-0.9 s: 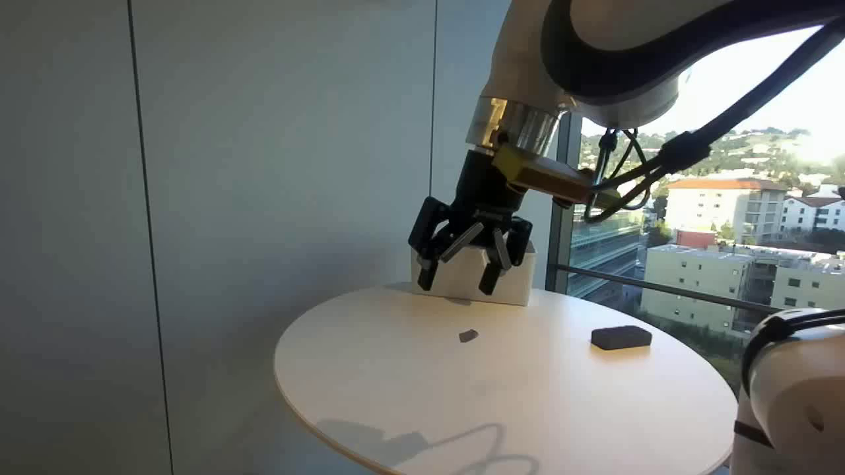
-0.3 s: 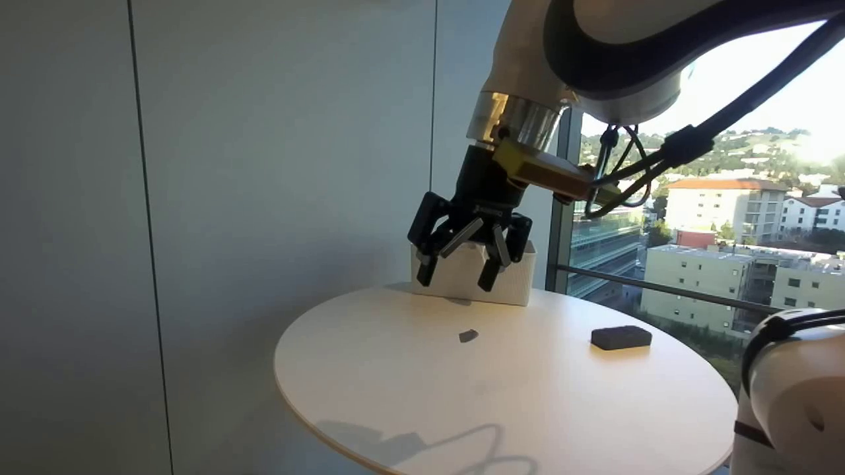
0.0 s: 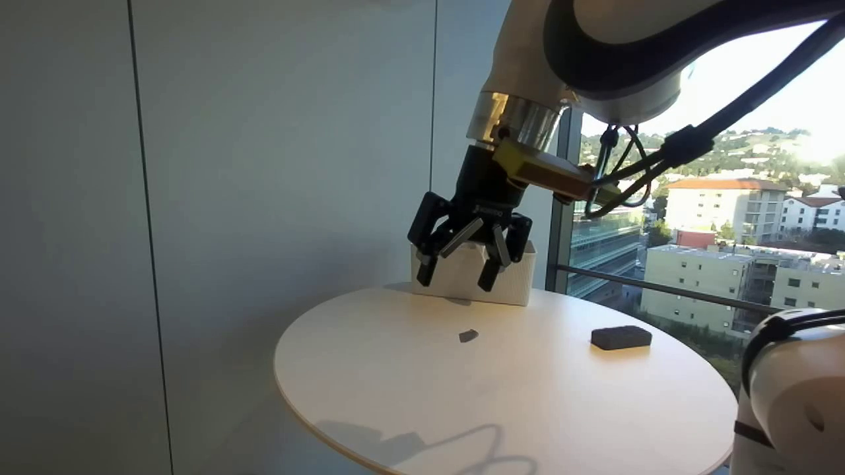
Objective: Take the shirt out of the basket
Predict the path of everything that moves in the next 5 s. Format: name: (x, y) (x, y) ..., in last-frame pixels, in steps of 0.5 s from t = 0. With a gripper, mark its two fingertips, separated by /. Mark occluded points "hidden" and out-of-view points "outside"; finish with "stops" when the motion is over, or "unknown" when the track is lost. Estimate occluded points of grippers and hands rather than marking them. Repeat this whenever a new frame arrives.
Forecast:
gripper: (481, 286)/(424, 282) (478, 236)/(429, 226) (494, 170)/(455, 157) (494, 161)/(459, 152) (495, 167)/(460, 159) (505, 199)/(474, 197) (509, 220)/(480, 222) (517, 232)/(487, 238) (492, 240)/(462, 243) (491, 250)/(465, 253) (483, 253)/(473, 254)

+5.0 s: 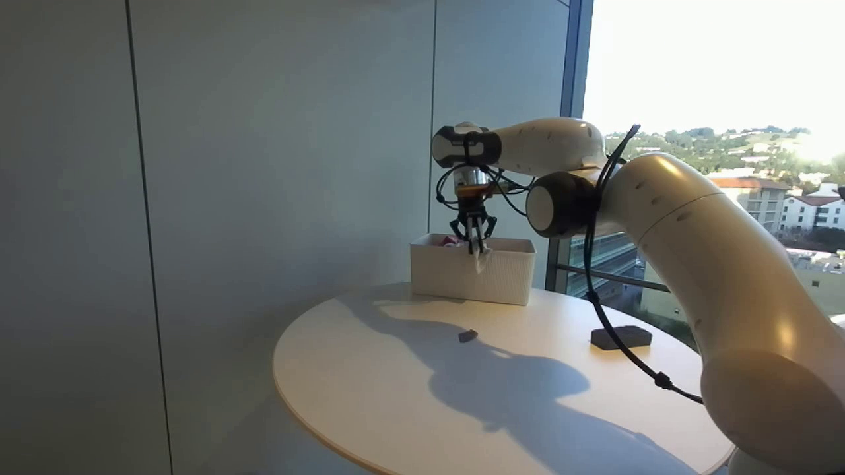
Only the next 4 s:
beige shirt: (481, 257) (480, 255) (478, 233) (488, 203) (503, 193) (512, 242) (508, 277) (499, 297) (490, 317)
gripper: (483, 253)/(473, 254) (478, 250)/(476, 250) (483, 189)/(481, 189) (497, 124)/(494, 124) (522, 90)/(519, 90) (535, 124)/(532, 124) (499, 190)/(497, 191) (487, 258)/(486, 258) (499, 285)/(494, 286)

